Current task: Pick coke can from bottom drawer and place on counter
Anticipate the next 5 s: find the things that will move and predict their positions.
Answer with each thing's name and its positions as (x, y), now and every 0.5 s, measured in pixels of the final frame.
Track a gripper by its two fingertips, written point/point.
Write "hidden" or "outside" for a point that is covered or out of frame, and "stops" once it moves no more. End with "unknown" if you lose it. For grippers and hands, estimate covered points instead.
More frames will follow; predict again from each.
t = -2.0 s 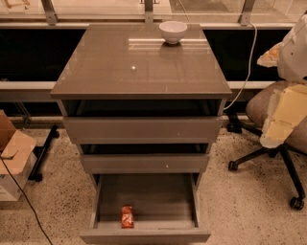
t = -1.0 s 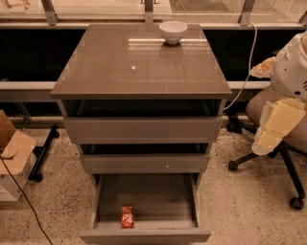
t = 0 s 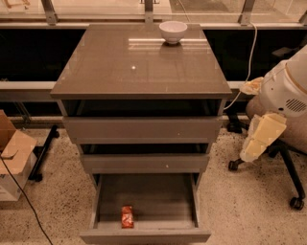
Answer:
robot gripper with yellow fingers: (241, 89)/(245, 159) (227, 106)/(232, 171) (213, 122)/(219, 182) (207, 132)/(208, 188) (199, 139)/(201, 194) (187, 150)/(191, 204) (175, 162)/(179, 214) (172, 162)/(177, 214) (165, 162)/(173, 212) (160, 164)/(170, 211) (156, 166)/(168, 212)

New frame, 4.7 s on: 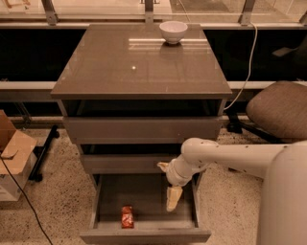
robot gripper with yellow fingers: (158, 164)/(169, 211) (155, 167)/(168, 212) (152, 170)/(167, 213) (149, 173)/(166, 216) (145, 177)/(165, 218) (140, 180)/(162, 218) (137, 180)/(159, 217) (134, 180)/(156, 216) (130, 182)/(153, 216) (125, 184)/(149, 216) (122, 186)/(146, 216)

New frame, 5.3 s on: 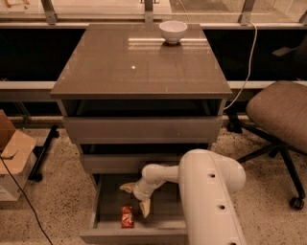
red coke can: (127, 217) (127, 217) (127, 217) (127, 217) (127, 217) (127, 217) (127, 217) (126, 218) (126, 218) (129, 217) (136, 213)
robot gripper with yellow fingers: (120, 188)/(145, 217) (120, 191)/(145, 220) (117, 194)/(143, 222) (115, 195)/(141, 222) (115, 197)/(141, 224) (115, 201)/(139, 226) (114, 206)/(136, 227) (118, 210)/(133, 225) (120, 209)/(133, 223) (126, 206)/(136, 221) (135, 201)/(143, 217)

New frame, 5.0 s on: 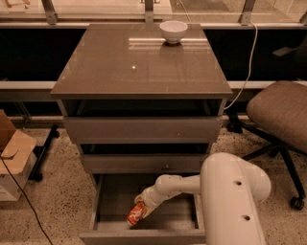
red coke can: (136, 213) (140, 208) (142, 208) (143, 209) (144, 210) (145, 211) (143, 212) (146, 211) (148, 210) (153, 206) (163, 196)
robot gripper with yellow fingers: (135, 201)/(143, 217) (140, 196)/(147, 213) (142, 195)/(150, 212) (142, 197)/(151, 213) (142, 197)/(152, 214) (142, 199)/(153, 215) (138, 201)/(153, 214) (140, 199)/(156, 212) (142, 197)/(159, 211) (146, 193)/(164, 207) (156, 182)/(173, 198)

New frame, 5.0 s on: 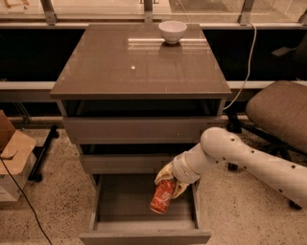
red coke can: (163, 196) (170, 179) (170, 161) (163, 142) (165, 137) (167, 122) (168, 108) (163, 94) (159, 83) (154, 74) (150, 70)
robot gripper with yellow fingers: (156, 182)/(173, 198) (161, 165)/(181, 180) (160, 146)/(183, 162) (152, 128)/(177, 143) (153, 124)/(178, 139) (159, 107)/(179, 126) (163, 91)/(179, 114) (161, 77)/(174, 102) (160, 67)/(169, 93) (155, 58)/(164, 83) (151, 54)/(160, 79)

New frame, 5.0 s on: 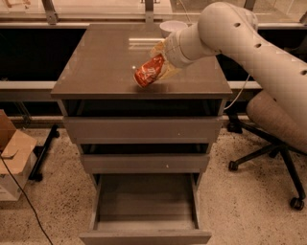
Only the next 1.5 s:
red coke can: (150, 70) (154, 67) (158, 65) (161, 63)
robot gripper with yellow fingers: (151, 54)/(160, 79) (149, 43)/(162, 80) (147, 31)/(163, 80) (145, 23)/(165, 81)

